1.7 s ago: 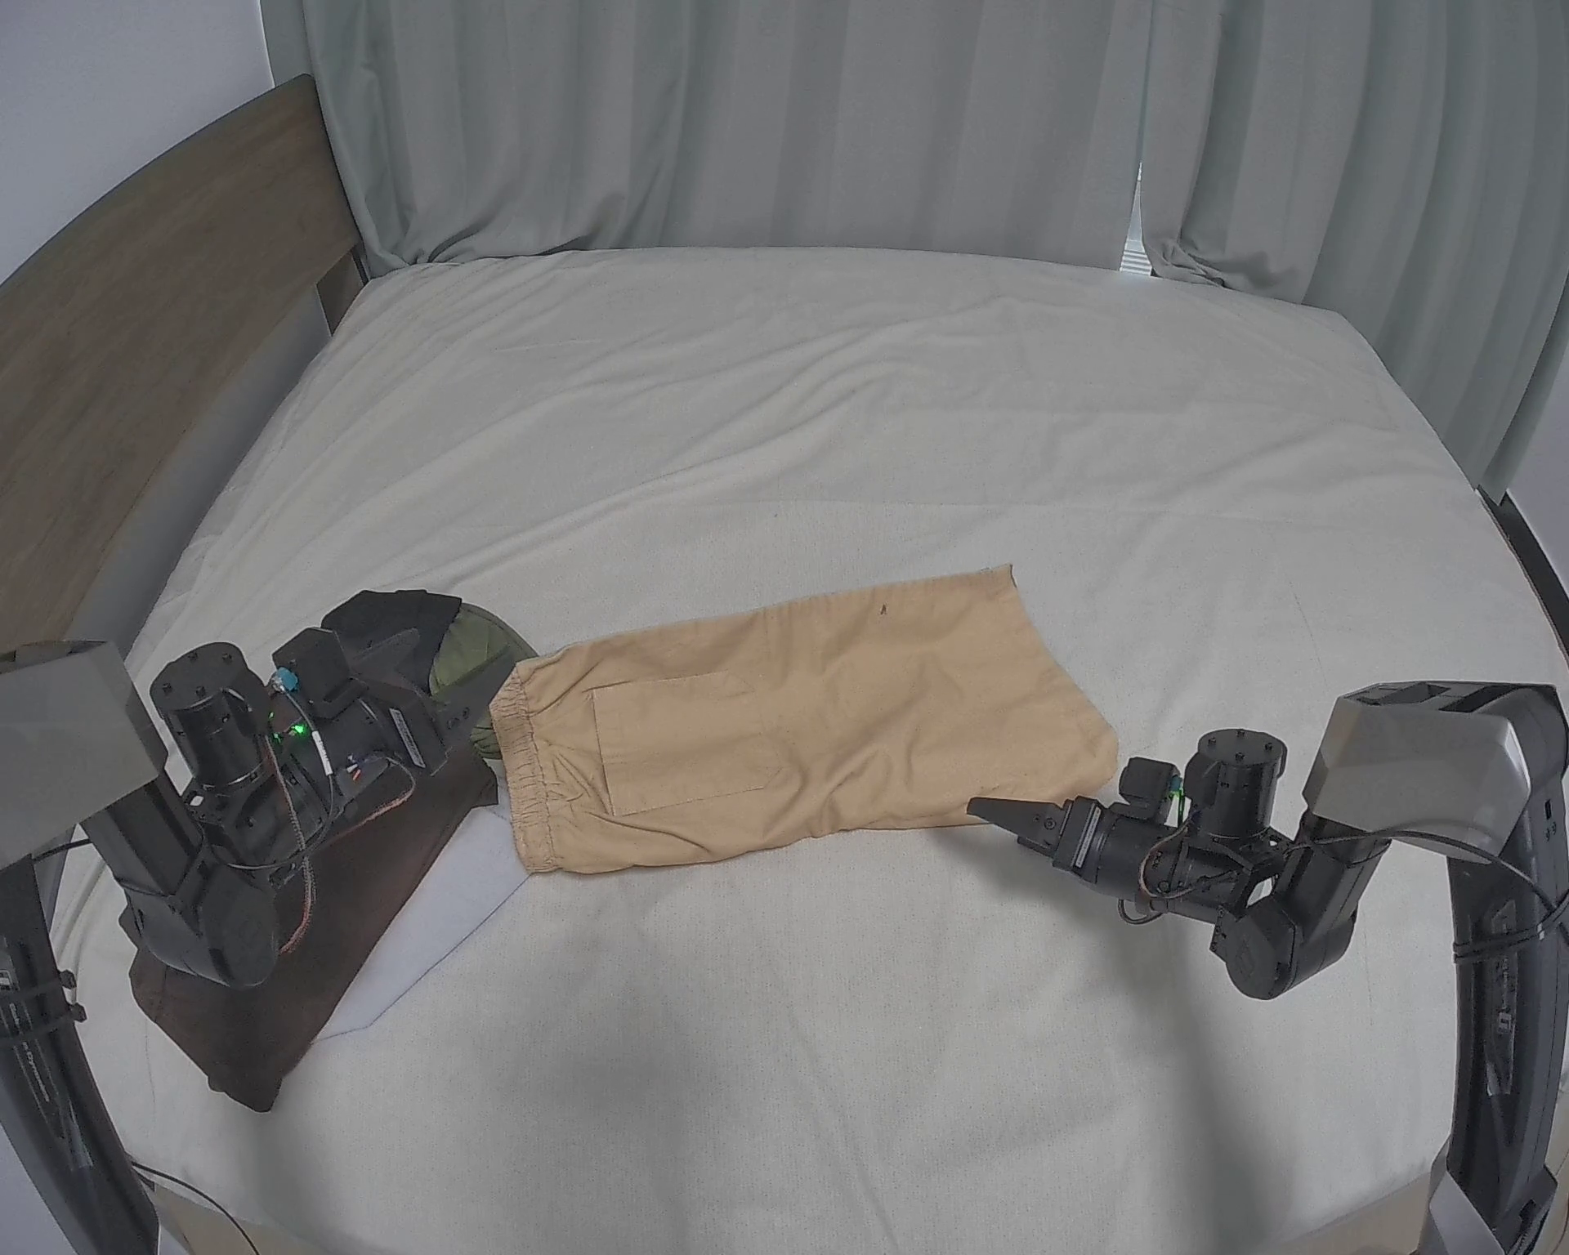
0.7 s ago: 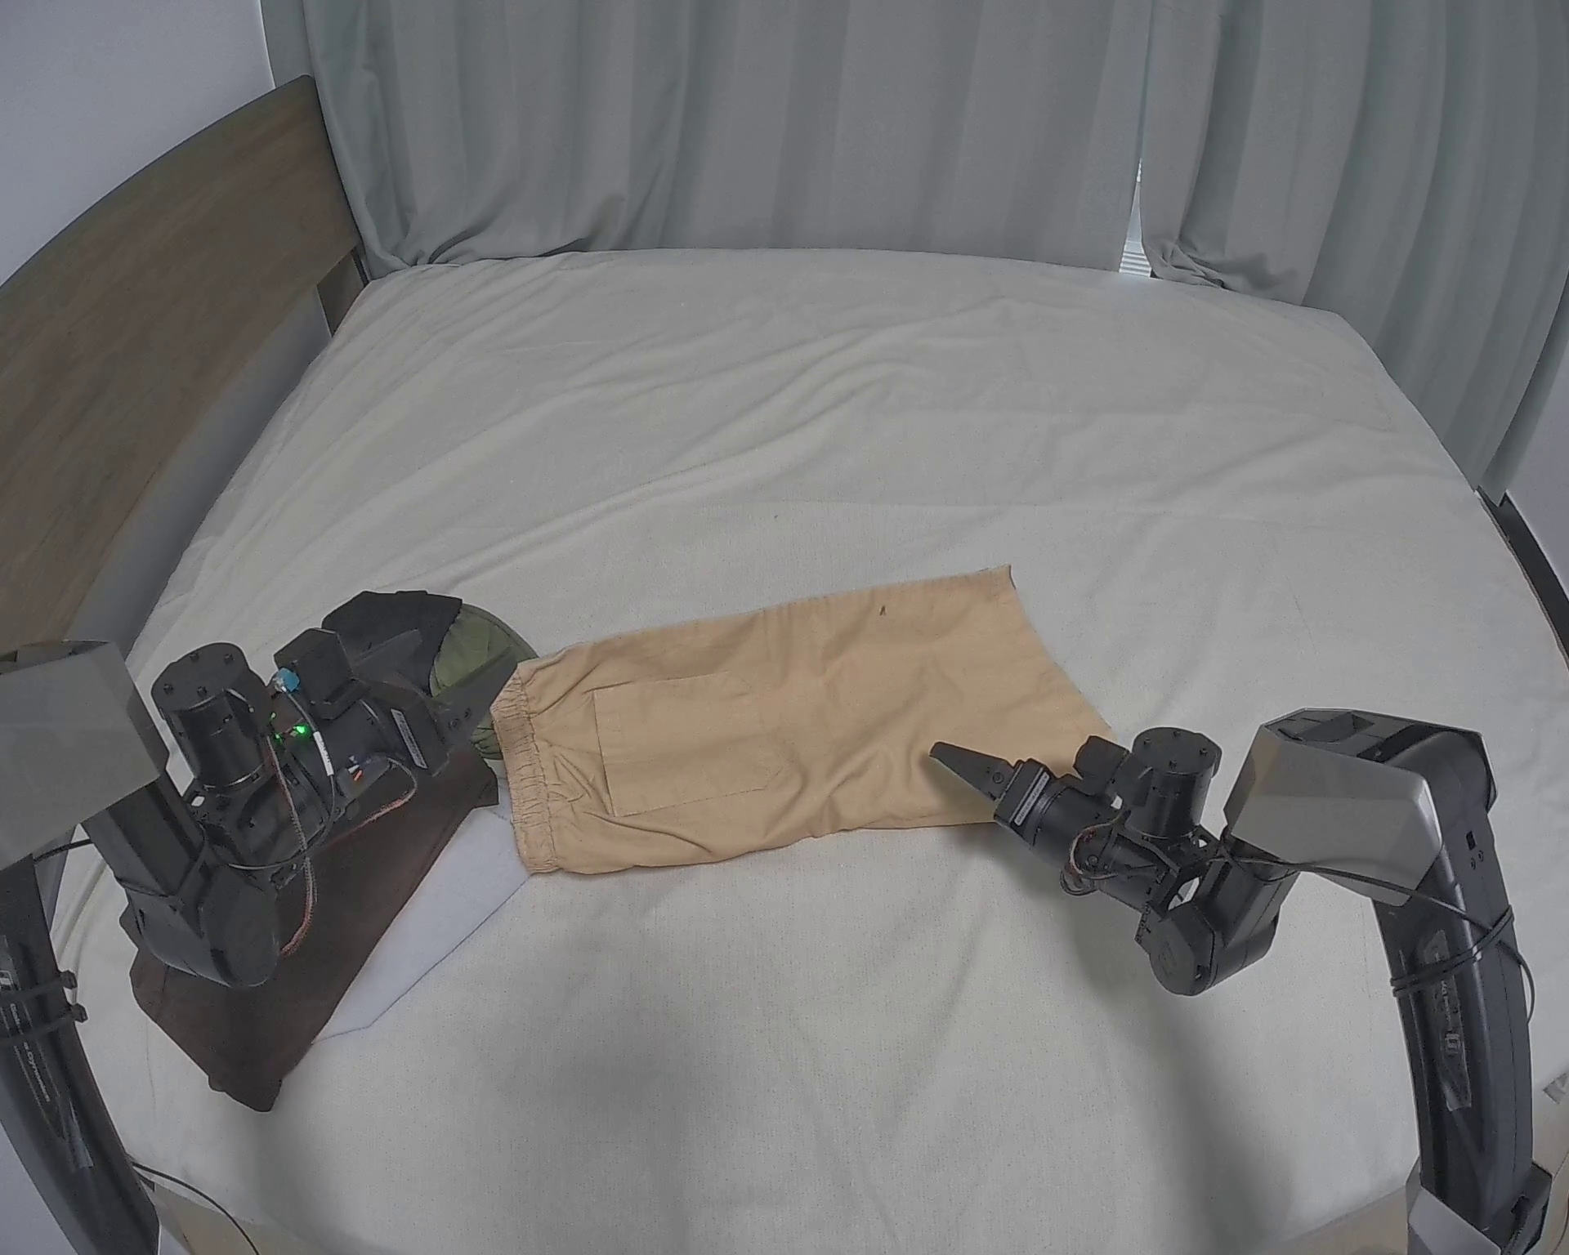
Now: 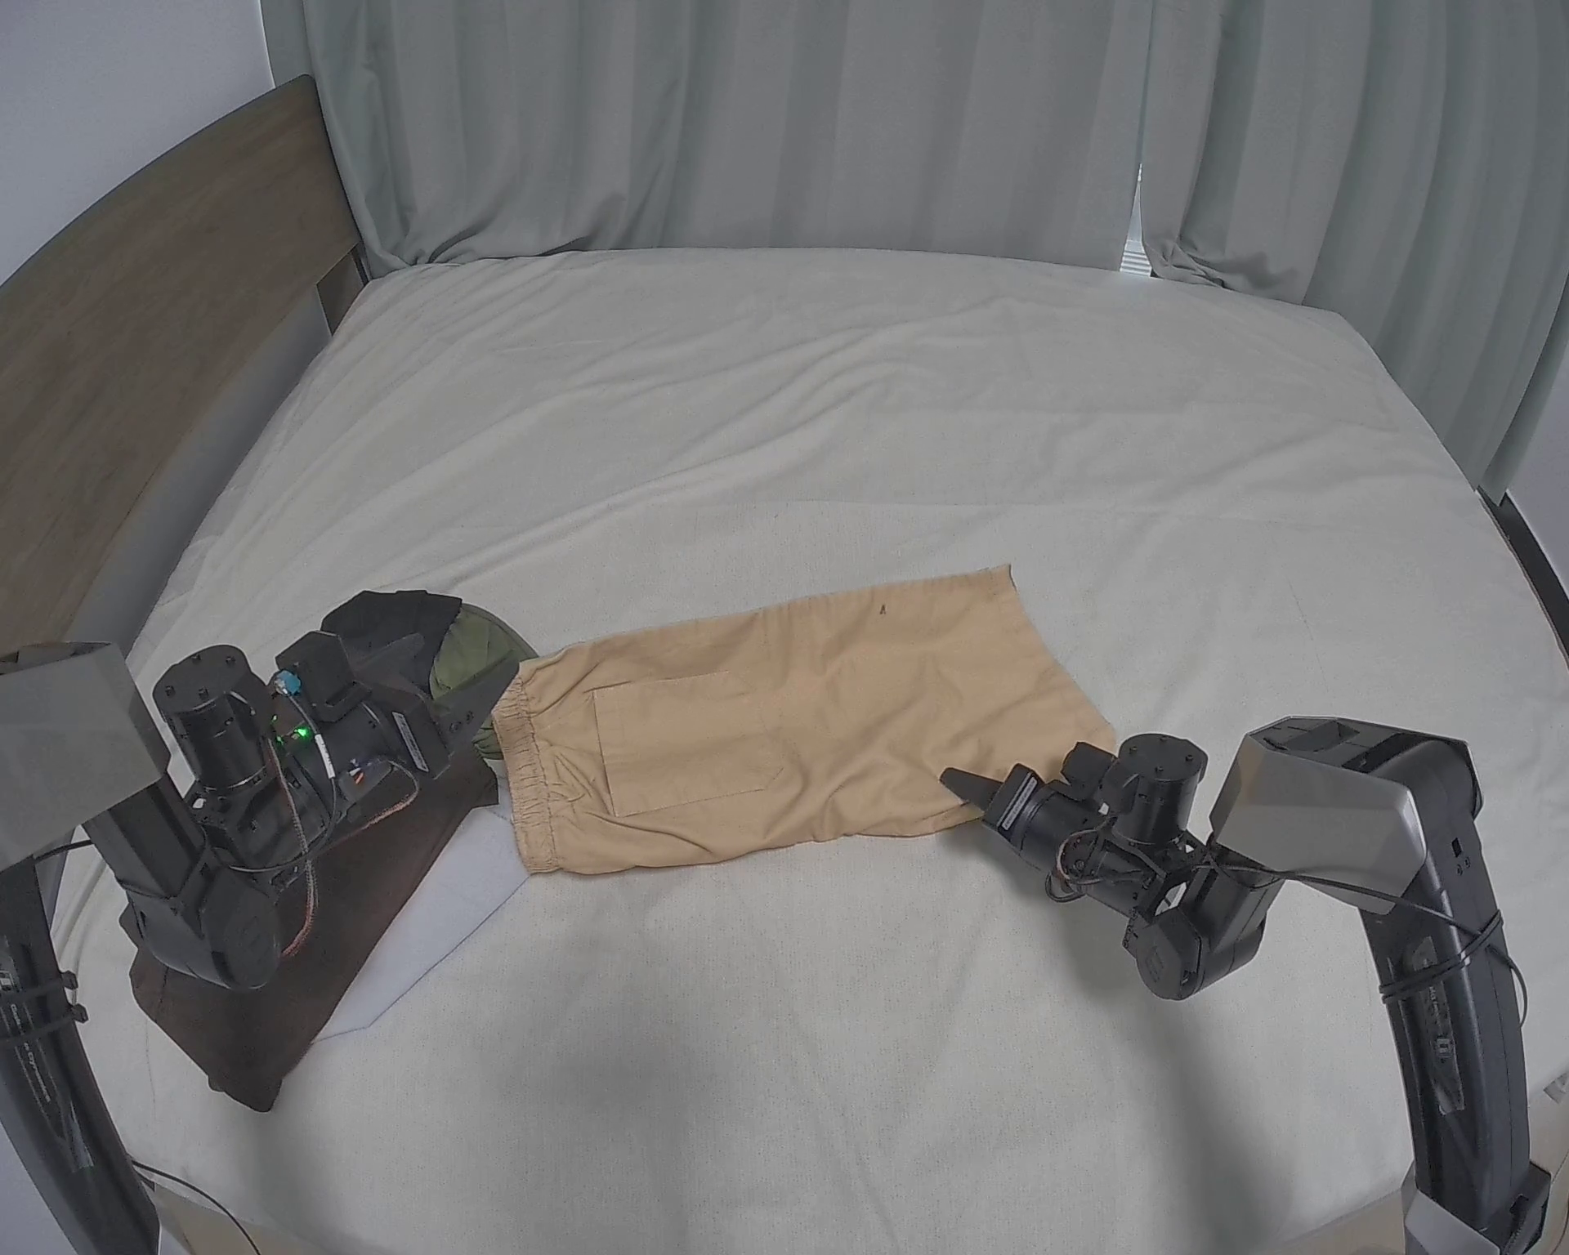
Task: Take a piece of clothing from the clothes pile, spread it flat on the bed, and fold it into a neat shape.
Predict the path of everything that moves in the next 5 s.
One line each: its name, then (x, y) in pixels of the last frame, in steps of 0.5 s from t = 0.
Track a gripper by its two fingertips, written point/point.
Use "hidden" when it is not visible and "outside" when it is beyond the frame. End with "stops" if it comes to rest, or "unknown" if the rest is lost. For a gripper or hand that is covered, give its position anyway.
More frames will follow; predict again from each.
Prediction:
khaki shorts: (799, 726) (805, 736) (828, 765) (871, 825) (888, 847) (897, 857) stops
robot's left gripper: (419, 639)/(510, 657) (422, 647)/(512, 666) (418, 654)/(507, 673) (423, 658)/(512, 677) (468, 698)/(551, 721) (500, 730)/(575, 760) (499, 732)/(574, 762) (504, 740)/(579, 771) (511, 752)/(584, 784) (531, 797)/(598, 808) (556, 848)/(624, 852)
robot's right gripper: (950, 768)/(959, 776) (961, 782)/(964, 785) (992, 815)/(995, 818) (1041, 900)/(1044, 902) (1062, 944)/(1066, 946) (1025, 1014)/(1095, 1030) (996, 1017)/(1063, 1016) (978, 876)/(1038, 880) (1038, 765)/(1090, 776) (1047, 749)/(1098, 761) (1047, 738)/(1097, 751)

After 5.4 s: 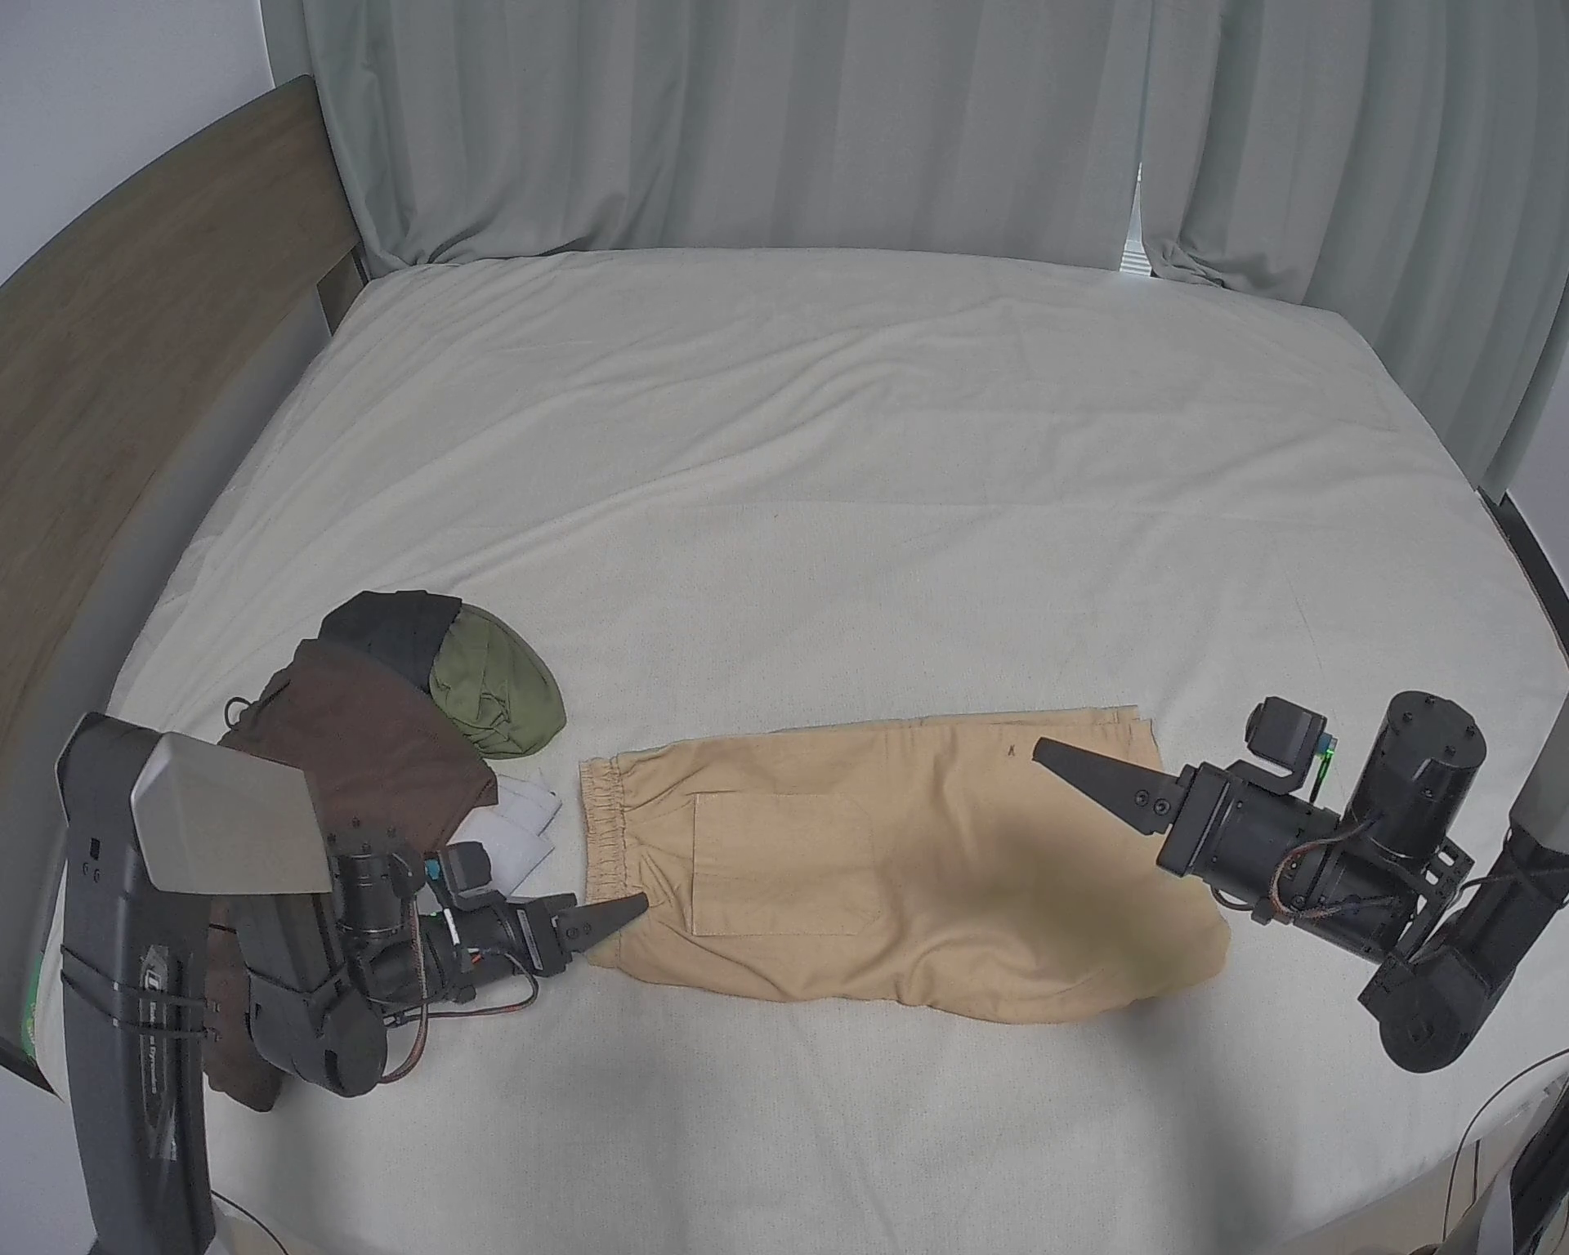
khaki shorts: (905, 865) (905, 865) (905, 865) (905, 865) (906, 865) (901, 865) (881, 864) (847, 863) (820, 863) (782, 864) (748, 868)
robot's left gripper: (573, 893)/(641, 896) (609, 949)/(678, 953) (623, 906)/(687, 896) (632, 883)/(693, 866) (645, 884)/(682, 874) (650, 885)/(659, 883) (617, 876)/(628, 876) (568, 841)/(578, 841) (546, 833)/(556, 832) (498, 823)/(506, 822) (461, 823)/(469, 822)
robot's right gripper: (1045, 741)/(1095, 753) (1039, 749)/(1090, 760) (1028, 768)/(1083, 774) (1023, 776)/(1079, 779) (1022, 778)/(1079, 780) (1017, 788)/(1075, 790) (1008, 814)/(1069, 813) (998, 834)/(1062, 831) (983, 858)/(1049, 852) (971, 873)/(1039, 864) (970, 875)/(1038, 867)

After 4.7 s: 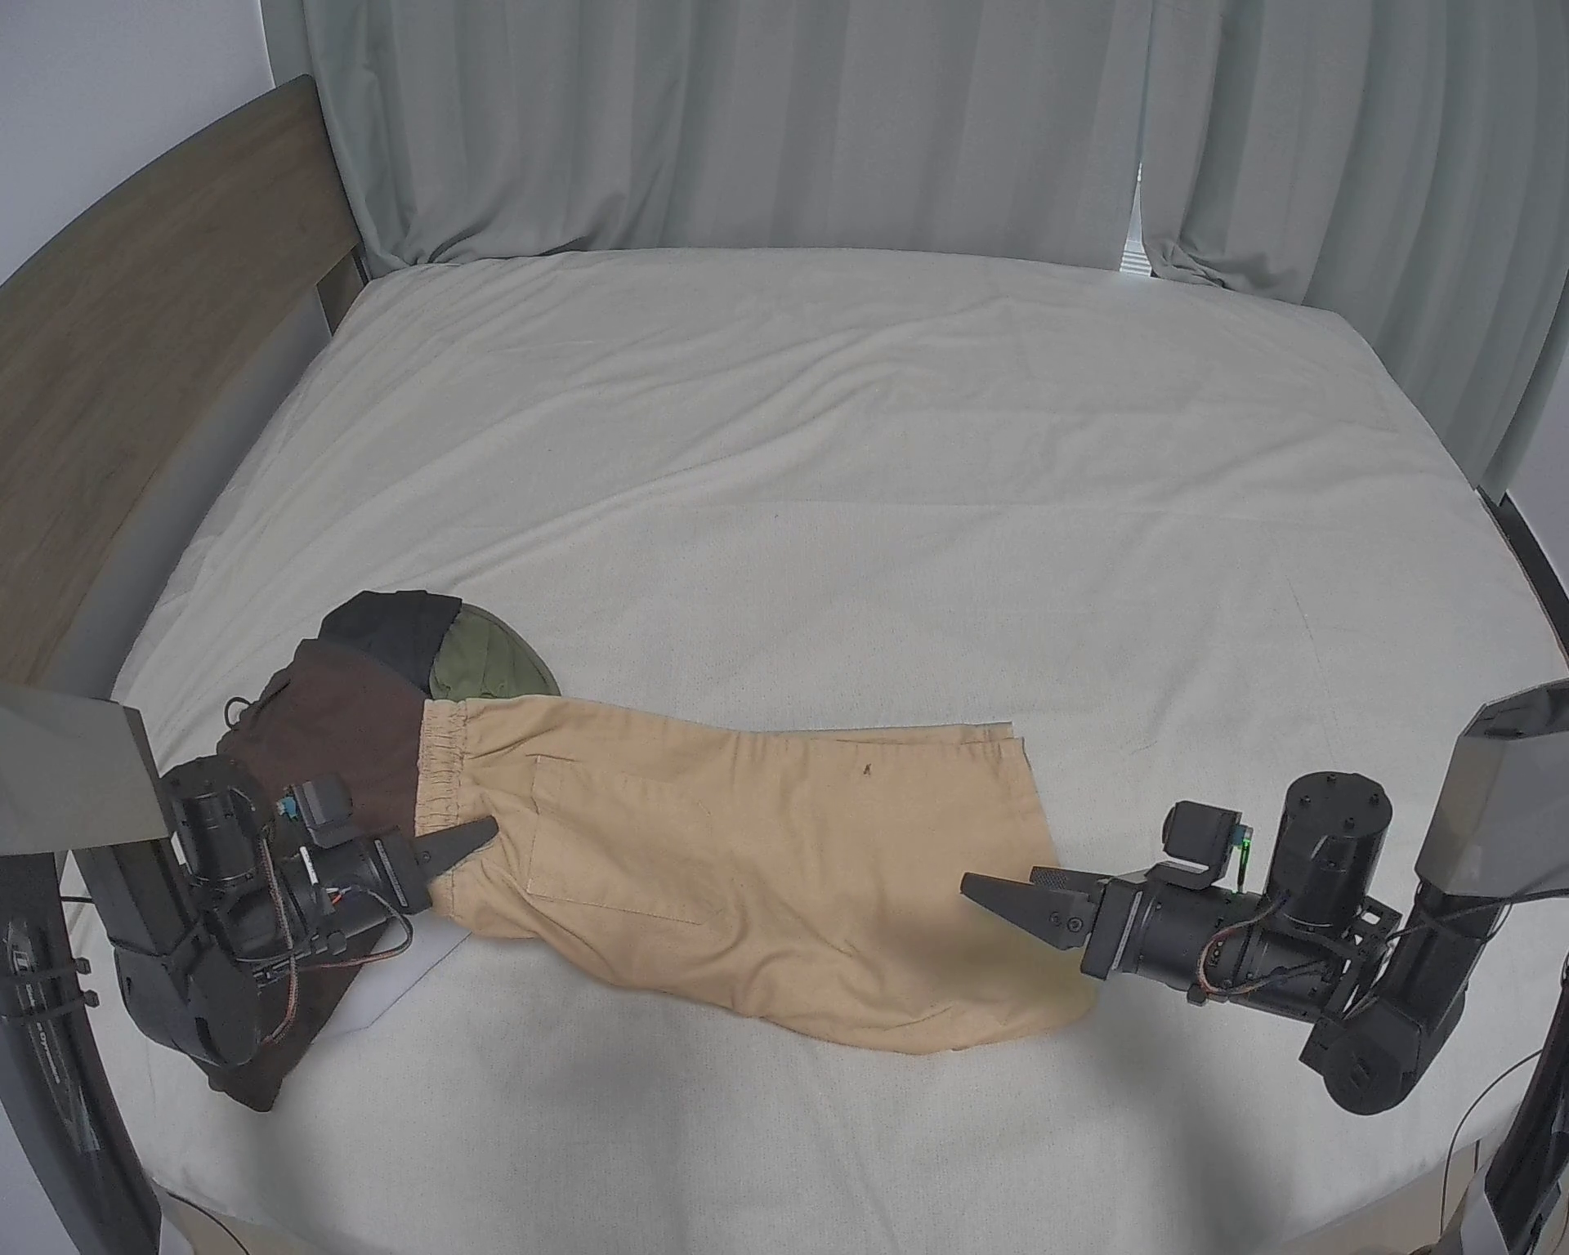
khaki shorts: (762, 865) (738, 870) (760, 873) (793, 867) (821, 865) (846, 865) (870, 865) (879, 873) (889, 882) (894, 889) (897, 895)
robot's left gripper: (482, 823)/(490, 821) (451, 824)/(459, 823) (514, 812)/(523, 812) (619, 809)/(629, 812) (687, 799)/(698, 800) (749, 793)/(762, 795) (817, 788)/(830, 788) (886, 833)/(898, 834) (900, 856)/(912, 857) (896, 858)/(921, 860) (848, 832)/(931, 836)
robot's right gripper: (970, 875)/(1038, 866) (969, 876)/(1037, 867) (968, 879)/(1038, 867) (971, 875)/(1040, 862) (978, 879)/(1046, 865) (996, 859)/(1064, 849) (1024, 829)/(1091, 827) (1045, 805)/(1110, 807) stops

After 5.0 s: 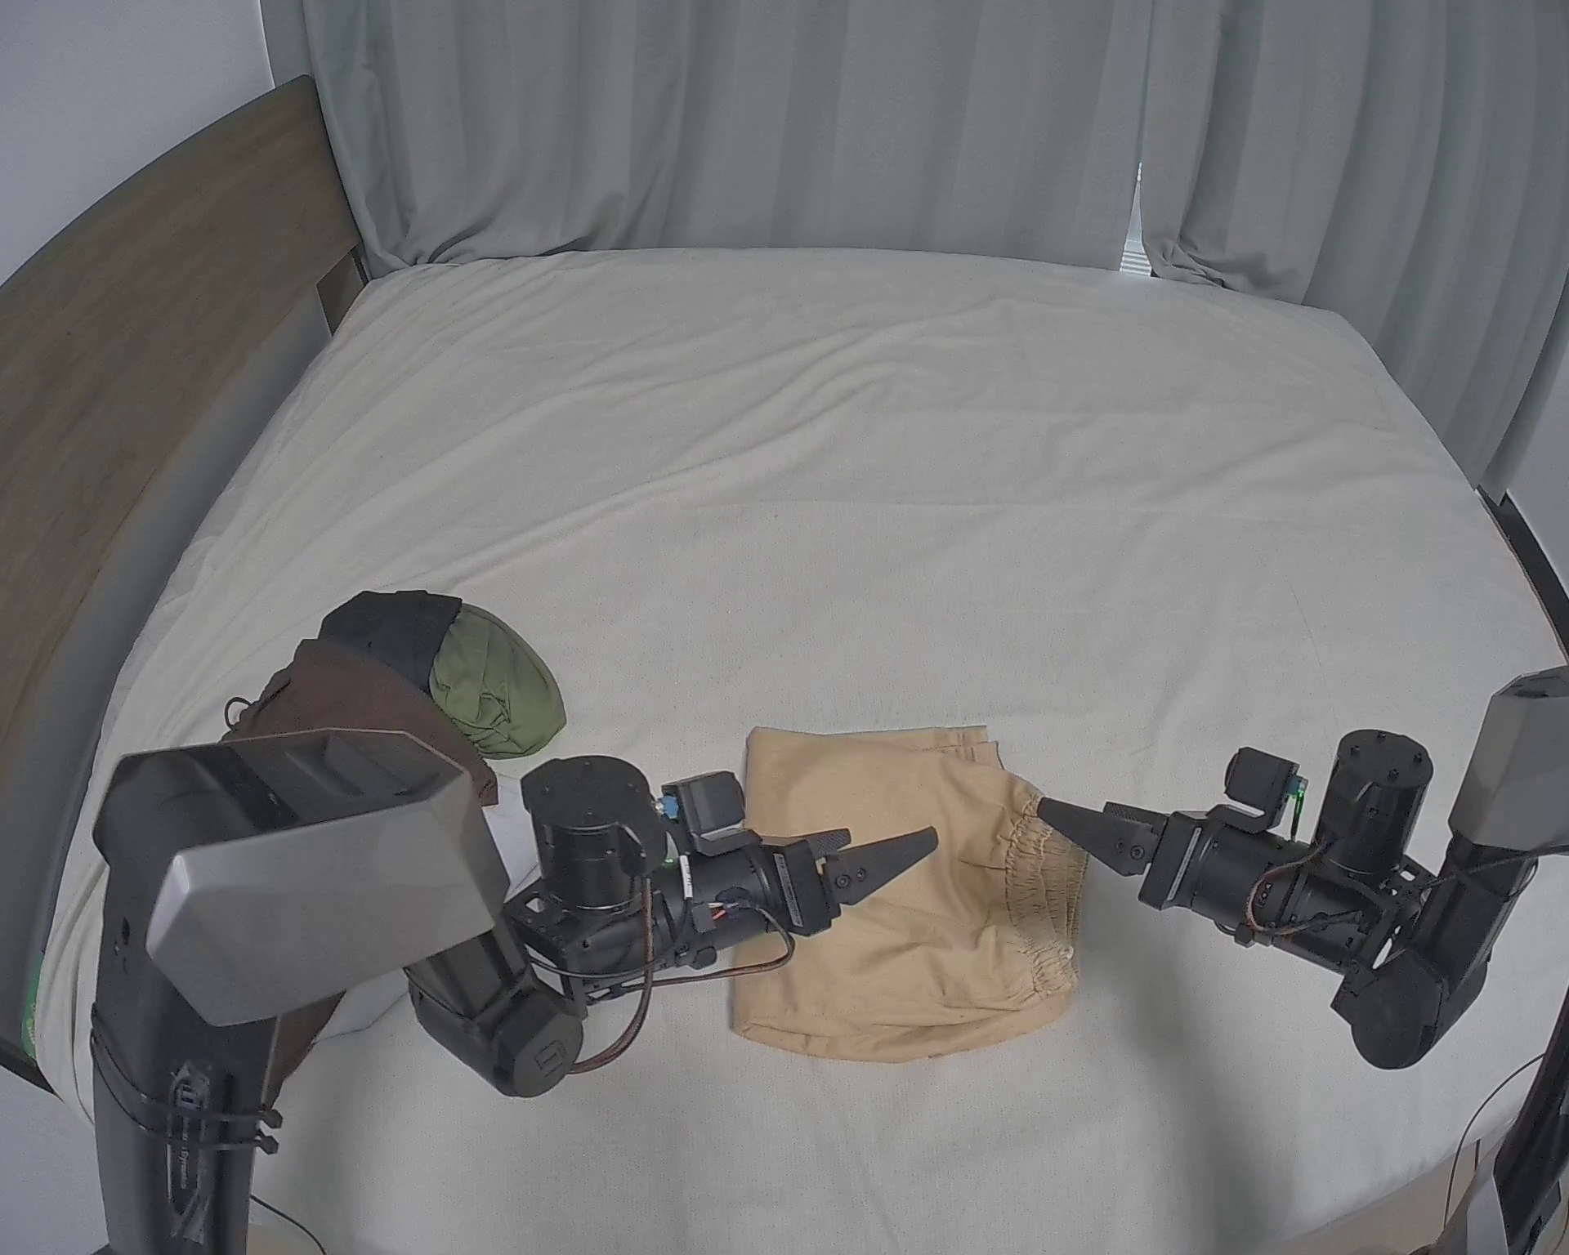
robot's left gripper: (848, 832)/(931, 836) (713, 753)/(796, 757) (509, 658)/(573, 664) (412, 720)/(491, 801) (403, 748)/(484, 840) (420, 771)/(500, 868) (429, 779)/(510, 879) (433, 776)/(513, 878) (432, 763)/(513, 865) stops
robot's right gripper: (1047, 799)/(1111, 802) (1015, 824)/(1082, 821) (1010, 827)/(1077, 822) (1011, 830)/(1078, 826) (1036, 889)/(1105, 884) (1029, 944)/(1104, 941) (1008, 968)/(1081, 968) (956, 943)/(1022, 967) (942, 940)/(1008, 964) (974, 949)/(987, 954) (971, 946)/(985, 951)

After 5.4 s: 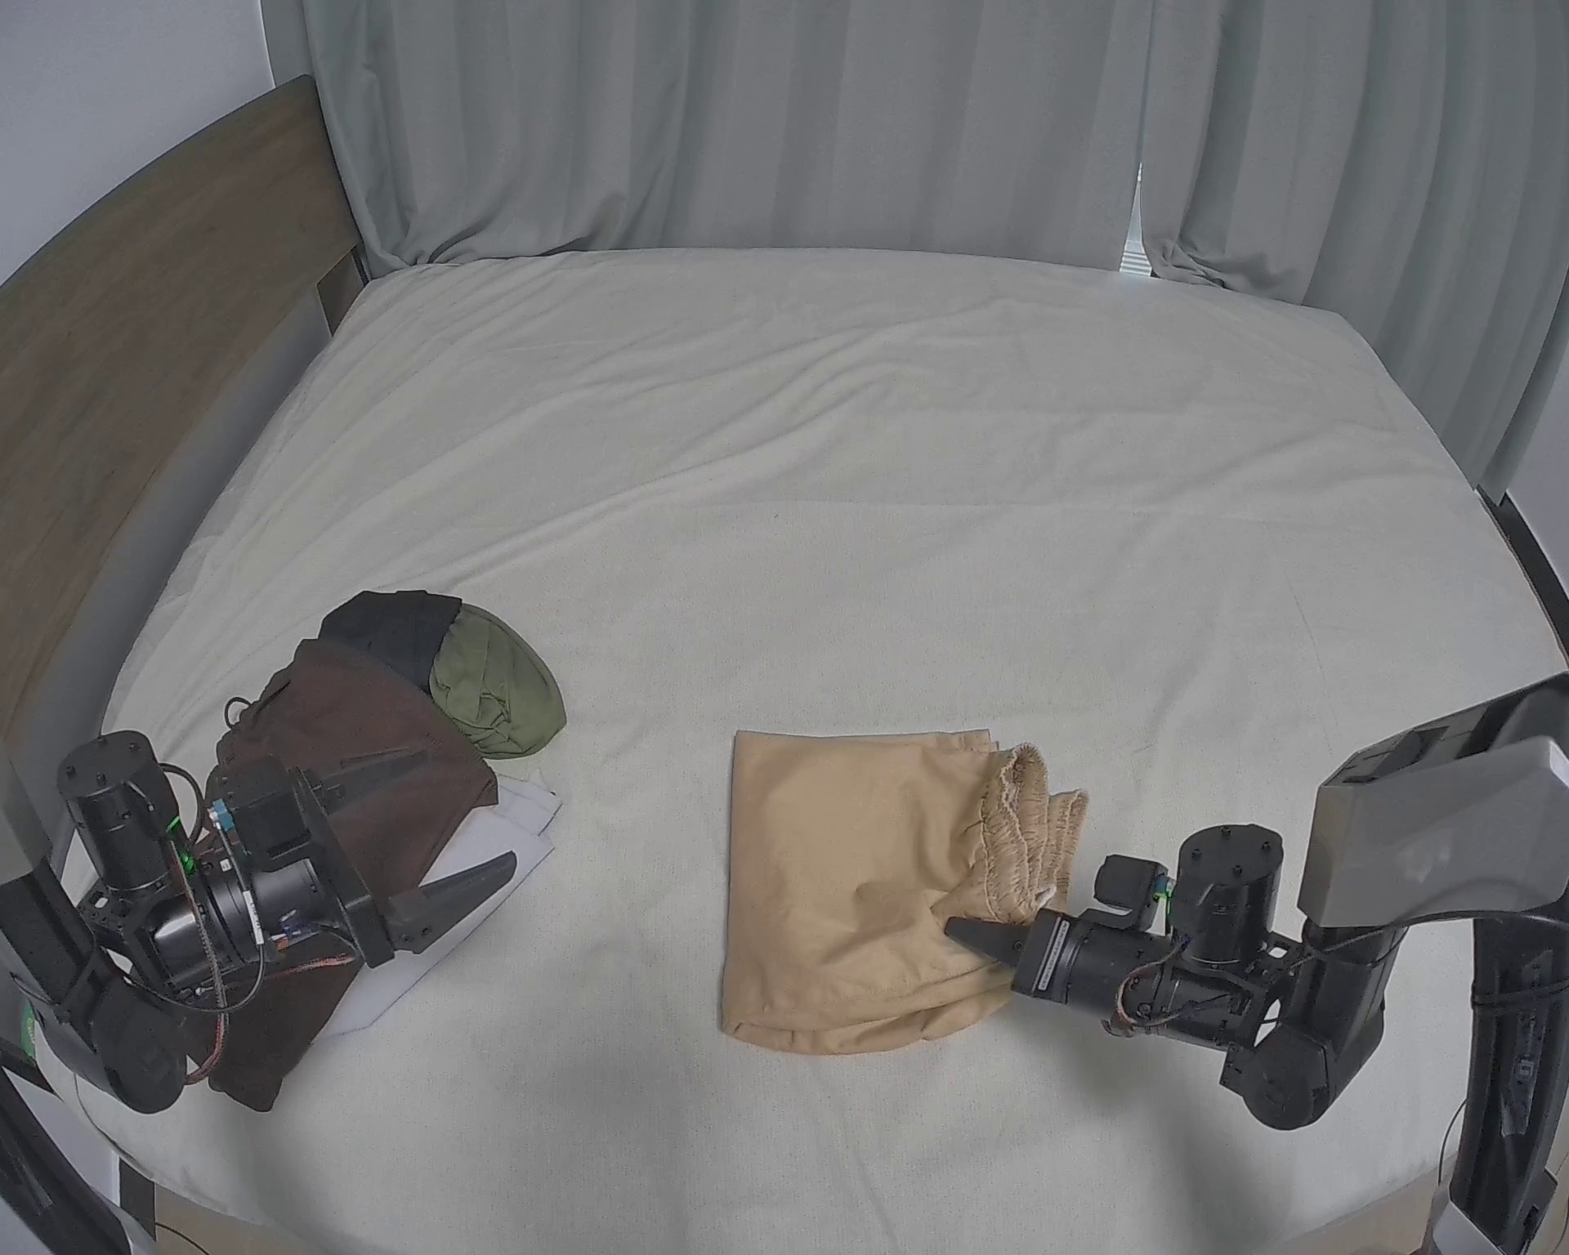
khaki shorts: (885, 885) (890, 851) (895, 816) (885, 706) (875, 620) (861, 608) (846, 596) (841, 498) (853, 586) (856, 657) (865, 675)
robot's right gripper: (954, 919)/(967, 924) (948, 860)/(960, 863) (941, 763)/(952, 766) (938, 633)/(948, 638) (929, 542)/(939, 549) (897, 511)/(906, 519) (890, 518)/(900, 526) (884, 422)/(894, 432) (893, 519)/(902, 527) (915, 654)/(923, 662) (912, 687)/(942, 710)

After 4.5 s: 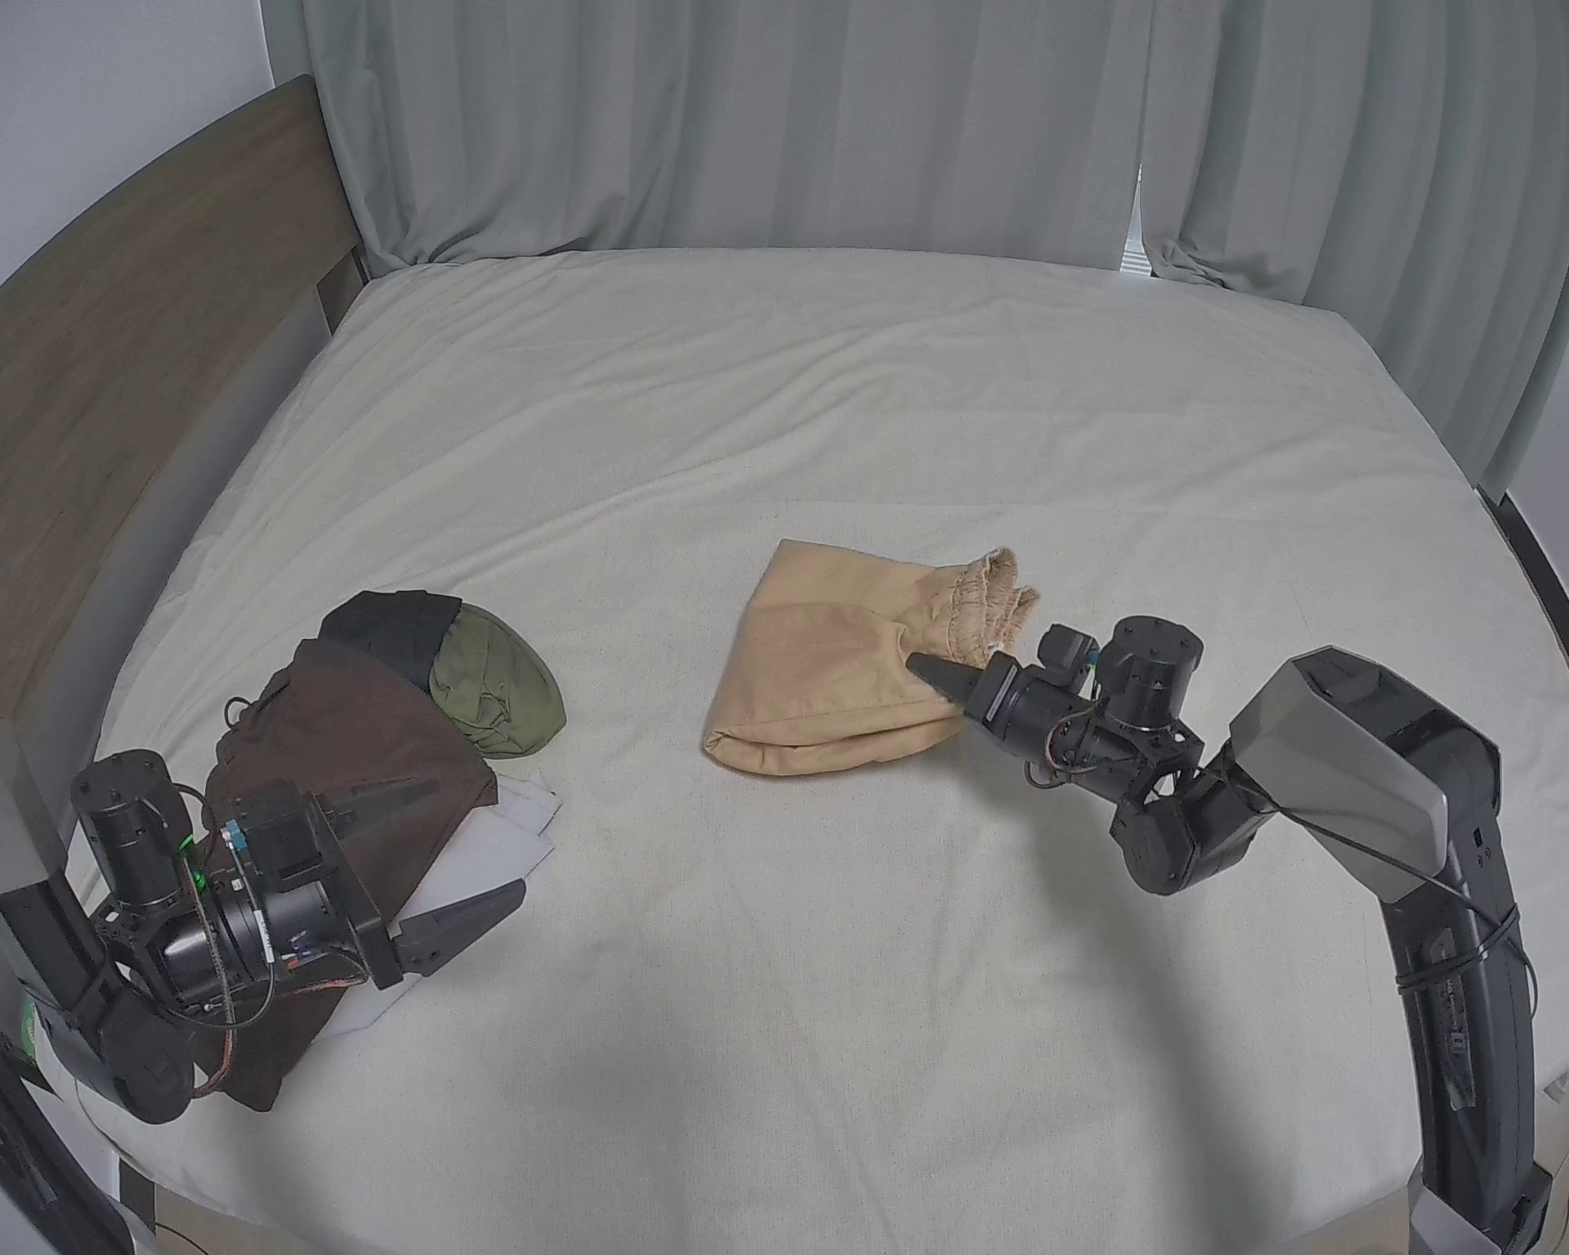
khaki shorts: (856, 657) (865, 675) (873, 689) stops
robot's left gripper: (437, 782)/(517, 884) (438, 779)/(519, 883) (437, 775)/(518, 879) (437, 772)/(518, 877) (437, 773)/(518, 877) (442, 779)/(522, 884) (450, 786)/(530, 893) (499, 827)/(577, 954) (537, 866)/(605, 1039) (456, 867)/(540, 1091) (245, 955)/(344, 1162)
robot's right gripper: (915, 654)/(923, 662) (912, 687)/(942, 710) (898, 777)/(951, 804) (842, 790)/(901, 810) (900, 634)/(948, 670) (922, 678)/(969, 712) (956, 610)/(1002, 650) (1105, 620)/(1164, 615) (1347, 665)/(1399, 631) (1521, 875)/(1553, 787) (1509, 1065)/outside

